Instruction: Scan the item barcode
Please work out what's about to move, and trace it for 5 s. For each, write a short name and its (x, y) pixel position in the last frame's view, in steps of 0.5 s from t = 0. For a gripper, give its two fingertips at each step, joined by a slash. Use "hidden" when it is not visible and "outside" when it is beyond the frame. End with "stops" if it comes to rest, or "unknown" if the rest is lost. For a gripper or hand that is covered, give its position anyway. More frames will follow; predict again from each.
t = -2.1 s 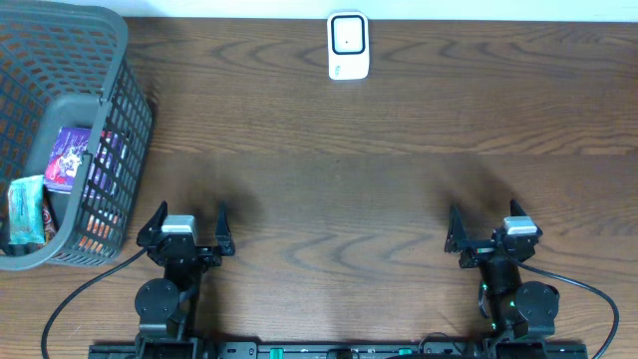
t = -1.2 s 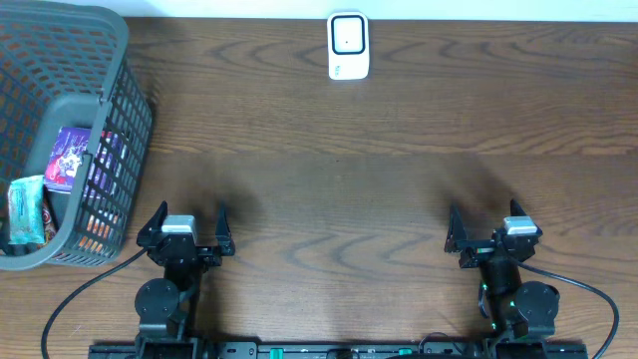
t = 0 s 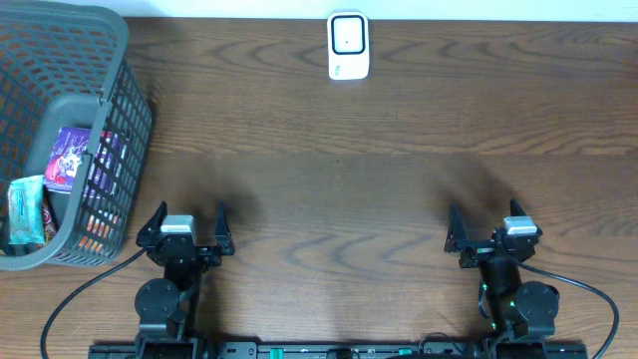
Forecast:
left gripper: (163, 202)/(222, 202) (147, 195)/(207, 204) (131, 187)/(191, 205) (117, 165)/(178, 186) (113, 82)/(177, 86) (26, 25)/(79, 47) (25, 64)/(62, 83) (44, 123)/(71, 119) (58, 148)/(79, 133) (70, 166)/(86, 143) (70, 167)/(86, 144)

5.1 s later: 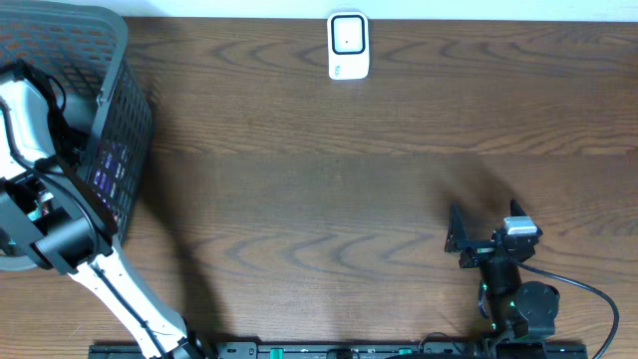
purple square packet: (91, 169) (88, 165) (88, 164) (88, 164) (89, 164) (90, 160) (89, 157) (89, 157) (90, 156) (93, 149) (75, 125)
left gripper: (70, 168)/(86, 145) (38, 130)/(59, 104) (12, 112)/(39, 85) (55, 159)/(74, 128) (69, 168)/(86, 136) (63, 159)/(76, 132) (38, 135)/(49, 108) outside (66, 164)/(80, 138) (76, 159)/(85, 141) (58, 134)/(62, 124)

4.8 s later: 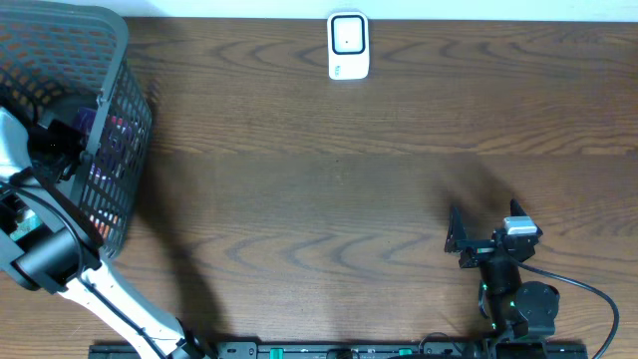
purple square packet: (95, 145) (46, 97) (46, 35) (259, 54) (361, 120) (366, 146) (368, 157) stops
teal wrapped packet: (26, 209) (26, 209) (26, 209) hidden (26, 209) (26, 209) (26, 209) (26, 209) (29, 208) (33, 206) (40, 200)
left gripper: (80, 152)/(84, 140) (25, 109)/(30, 100) (25, 62)/(30, 50) (230, 71)/(234, 53) (334, 104)/(336, 88) (286, 78)/(284, 49) (190, 106)/(195, 73) (61, 169)/(82, 141) (37, 186)/(60, 162) (39, 191)/(59, 170) (33, 177)/(56, 156)

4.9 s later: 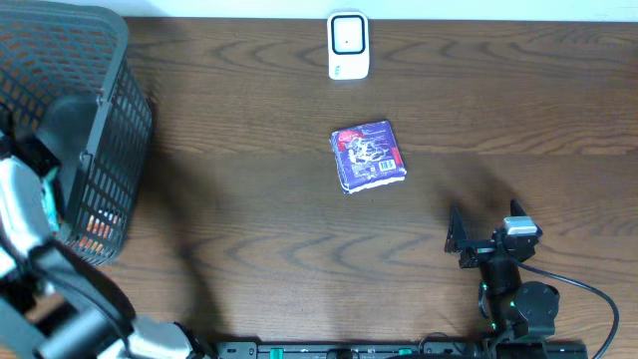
teal wrapped packet: (40, 200) (40, 200) (40, 200) hidden hidden (110, 48) (250, 110) (314, 168) (316, 175) stops
left gripper: (37, 184)/(59, 165) (27, 162)/(53, 139) (48, 190)/(72, 169) (53, 194)/(66, 181) (35, 155)/(46, 144) (96, 74)/(100, 59) (259, 110)/(262, 95) (319, 164)/(333, 149) (308, 132)/(339, 124) (126, 85)/(171, 105) (61, 128)/(96, 127)

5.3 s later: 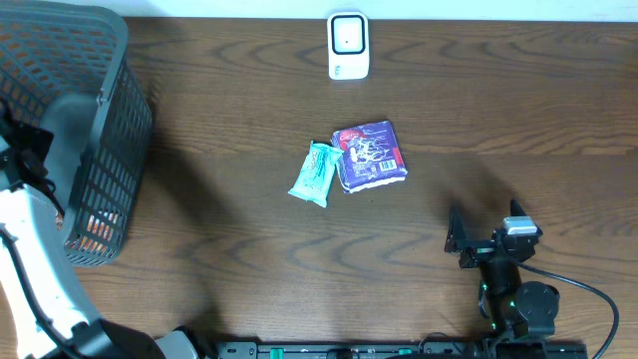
red-brown candy bar: (45, 213) (45, 213) hidden hidden hidden (50, 140) (128, 94) (242, 123) (298, 149) (296, 154) (284, 157)
left gripper: (22, 155)/(51, 140) (38, 184)/(65, 164) (44, 194)/(65, 177) (51, 203)/(66, 190) (39, 181)/(53, 170) (55, 150)/(67, 139) (136, 115)/(142, 101) (242, 141)/(246, 128) (295, 158)/(304, 147) (289, 152)/(307, 139) (268, 142)/(298, 125)

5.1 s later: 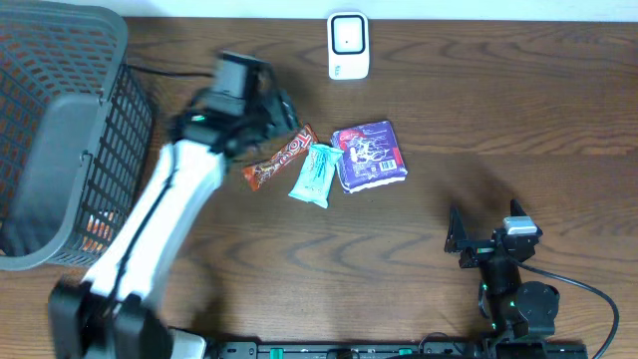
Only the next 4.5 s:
small orange and white packet: (97, 231) (97, 231) (97, 231) (97, 231) hidden hidden hidden (8, 68) (169, 54) (284, 83)
left gripper: (264, 140)/(296, 122) (55, 85)/(98, 95) (48, 184)/(73, 163) (57, 212)/(78, 185) (59, 217)/(75, 194) (60, 220)/(73, 201) (39, 172)/(54, 160) (10, 105)/(29, 103) (156, 67)/(176, 56) (274, 93)/(291, 80)

